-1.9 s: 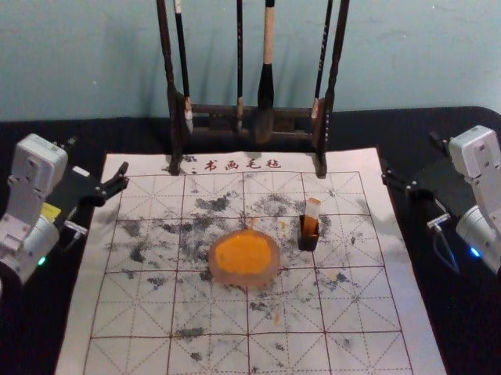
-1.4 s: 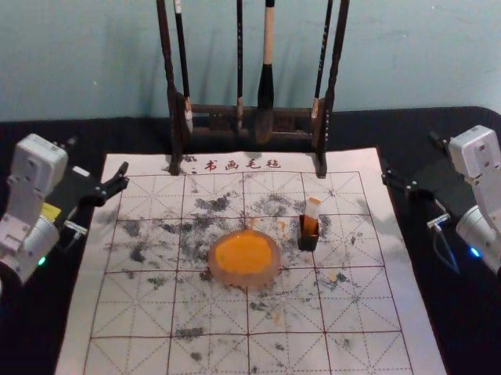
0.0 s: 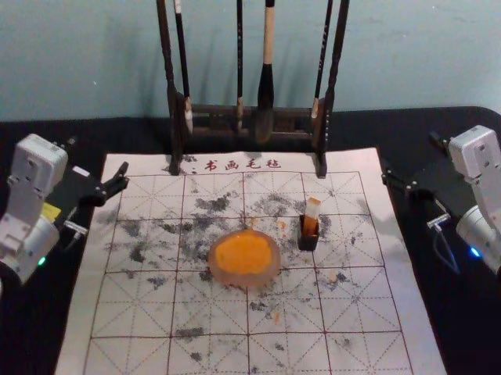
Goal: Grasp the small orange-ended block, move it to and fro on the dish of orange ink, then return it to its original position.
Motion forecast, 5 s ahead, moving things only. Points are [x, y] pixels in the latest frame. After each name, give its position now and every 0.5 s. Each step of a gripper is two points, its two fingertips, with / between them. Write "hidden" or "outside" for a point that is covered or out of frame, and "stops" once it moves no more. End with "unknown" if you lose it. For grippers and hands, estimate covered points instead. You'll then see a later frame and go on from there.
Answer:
small orange ink block: [311, 220] [311, 220] [311, 220] [311, 220] [311, 220] [311, 220] [311, 220] [311, 220] [310, 221] [310, 221] [314, 203]
robot's right gripper: [385, 159]/[430, 134] [364, 183]/[406, 155] [320, 221]/[355, 196] [304, 210]/[336, 192] [297, 216]/[328, 197] [296, 217]/[326, 197] [296, 217]/[327, 197] [300, 213]/[322, 199] [309, 209]/[317, 204] [312, 208]/[316, 206] [316, 192]/[320, 189]

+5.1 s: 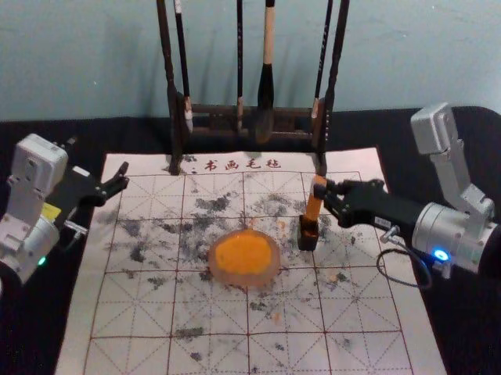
small orange ink block: [315, 198] [282, 205] [254, 213] [249, 226] [245, 228] [244, 228] [249, 227] [255, 230] [254, 240] [244, 246] [233, 243]
robot's right gripper: [318, 185]/[322, 182] [285, 174]/[289, 169] [251, 206]/[255, 201] [246, 217]/[250, 212] [243, 215]/[246, 210] [242, 216]/[245, 211] [246, 215]/[250, 210] [253, 218]/[257, 213] [252, 230]/[255, 226] [241, 237]/[244, 232] [229, 233]/[232, 228]

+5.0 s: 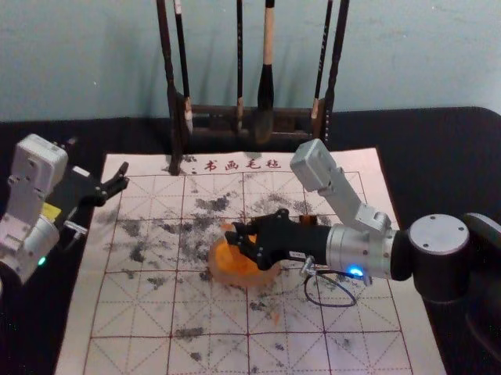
small orange ink block: [233, 243] [235, 233] [240, 224] [245, 227] [251, 229] [255, 234] [248, 245] [234, 240] [225, 234] [228, 227] [239, 222]
robot's right gripper: [229, 233]/[232, 228] [230, 221]/[233, 217] [236, 212]/[239, 208] [240, 215]/[244, 210] [247, 217]/[251, 212] [252, 223]/[256, 219] [245, 234]/[248, 229] [227, 235]/[230, 230] [221, 221]/[224, 216] [224, 214]/[228, 210] [236, 208]/[239, 204]

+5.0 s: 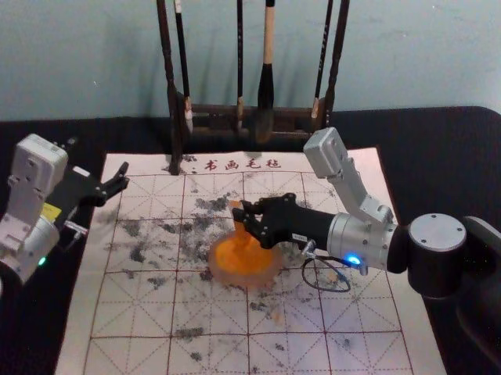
small orange ink block: [239, 222] [242, 229] [246, 236] [240, 241] [230, 233] [229, 227] [235, 223] [239, 219] [239, 217] [239, 212] [239, 196]
robot's right gripper: [236, 208]/[239, 204] [246, 210]/[249, 206] [248, 221]/[251, 217] [235, 230]/[239, 225] [224, 223]/[227, 219] [224, 212]/[227, 207] [233, 206]/[237, 202] [236, 205]/[240, 201] [235, 205]/[239, 201] [235, 201]/[239, 197] [234, 187]/[237, 183]

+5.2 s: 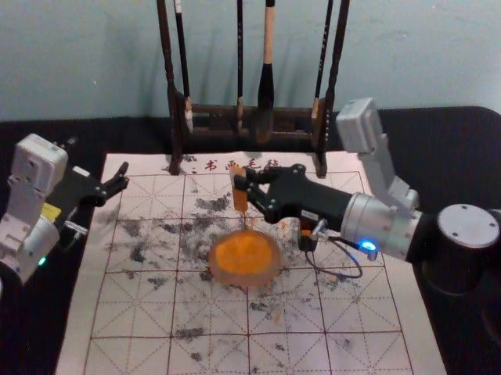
small orange ink block: [239, 189] [268, 151] [301, 166] [321, 192] [318, 202] [314, 206] [311, 208] [309, 215] [308, 220] stops
robot's right gripper: [238, 176]/[242, 171] [271, 136]/[275, 132] [306, 153]/[311, 149] [325, 179]/[330, 176] [322, 189]/[327, 187] [316, 191]/[320, 189] [314, 192]/[319, 189] [310, 202]/[315, 200] [309, 207]/[314, 205] [309, 209]/[314, 206] [302, 211]/[318, 201]

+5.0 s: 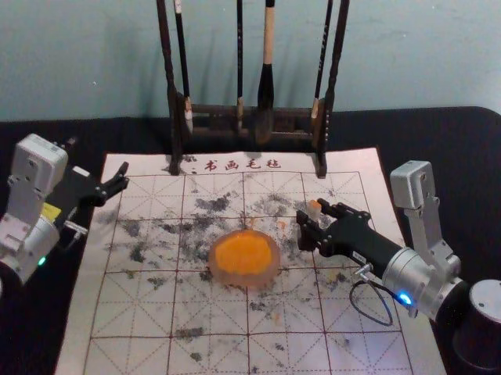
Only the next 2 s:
robot's right gripper: [302, 211]/[318, 201] [293, 217]/[327, 196] [319, 165]/[363, 144] [362, 181]/[409, 164] [359, 190]/[405, 173]

